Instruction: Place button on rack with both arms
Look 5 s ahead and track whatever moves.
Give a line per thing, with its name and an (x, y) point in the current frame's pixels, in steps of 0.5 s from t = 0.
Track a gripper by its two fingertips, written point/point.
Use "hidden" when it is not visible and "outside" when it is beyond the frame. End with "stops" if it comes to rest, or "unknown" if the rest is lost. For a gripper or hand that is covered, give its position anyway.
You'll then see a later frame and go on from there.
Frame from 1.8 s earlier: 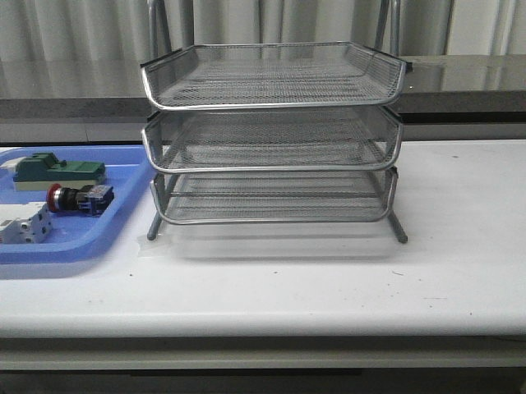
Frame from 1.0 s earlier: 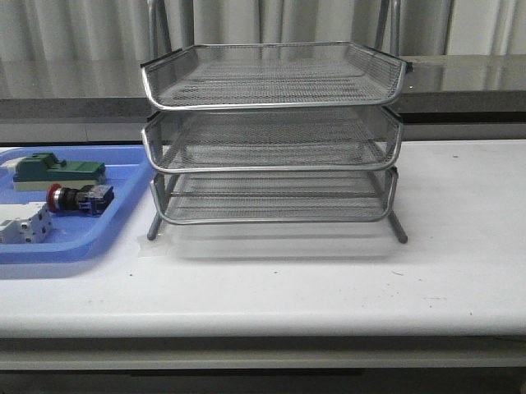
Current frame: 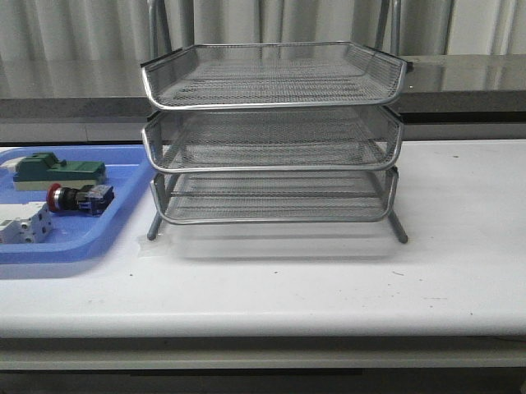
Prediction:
silver mesh sliding tray: (273, 139) (273, 139) (273, 139) (273, 139) (273, 139) (273, 139) (273, 144) (274, 163) (276, 181) stops
robot's right gripper: outside outside (447, 147)/(481, 174) (403, 138)/(433, 161) (379, 149)/(407, 170) (376, 158)/(392, 169) (378, 166)/(390, 175) (409, 205)/(424, 215) (433, 230)/(449, 242) (432, 175)/(489, 211) outside

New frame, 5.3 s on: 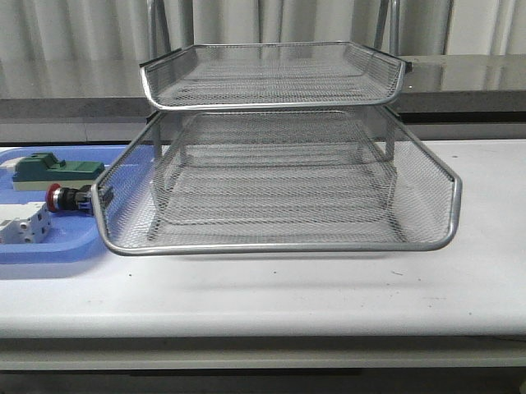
robot's left gripper: outside outside outside outside outside outside outside (8, 88)/(9, 88) outside/(34, 113) (26, 114)/(50, 139) (67, 141)/(77, 171)

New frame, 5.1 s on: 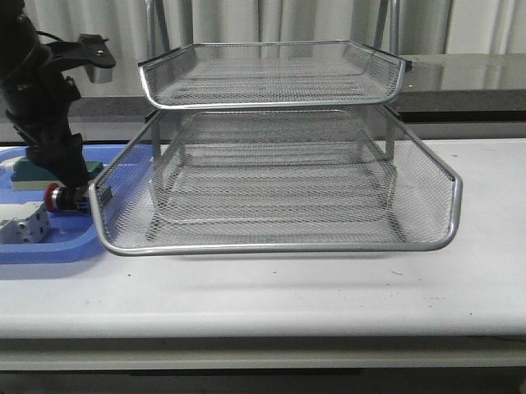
red-capped push button: (80, 199) (80, 199) (80, 199) (80, 199) (79, 191) (68, 161) (49, 103) (39, 42) (97, 42) (237, 111) (285, 158)
robot's left gripper: (70, 149)/(79, 178) (77, 156)/(84, 186) (81, 186)/(87, 216) (85, 195)/(91, 224) (88, 200)/(91, 216) (73, 163)/(77, 173) (59, 112)/(65, 119) (32, 30)/(39, 36) (94, 25)/(97, 31) (251, 111)/(257, 124) (308, 157)/(316, 174)

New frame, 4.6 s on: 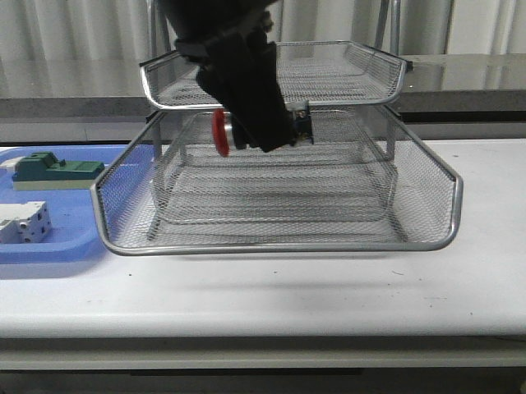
red-capped push button: (263, 129) (291, 166) (290, 179) stops
robot's left gripper: (274, 121)/(281, 135) (307, 160)/(316, 179) (303, 155)/(318, 185) (246, 52)/(263, 70) (34, 2)/(51, 11) outside outside outside outside stops

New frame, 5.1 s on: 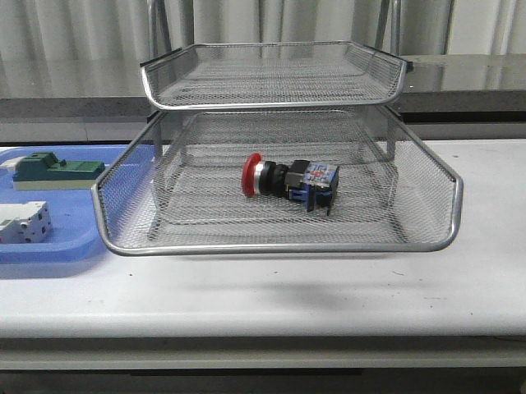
red-capped push button: (290, 181) (290, 181) (289, 177) (286, 160) (285, 149) (284, 139) stops
silver mesh sliding tray: (276, 182) (276, 182) (276, 179) (274, 163) (274, 154) (274, 145) stops
robot's right gripper: outside (386, 246)/(386, 246) (310, 299)/(310, 299) (300, 238)/(300, 238) (317, 211)/(317, 211) (334, 168)/(334, 168) (515, 56)/(515, 56) outside outside stops

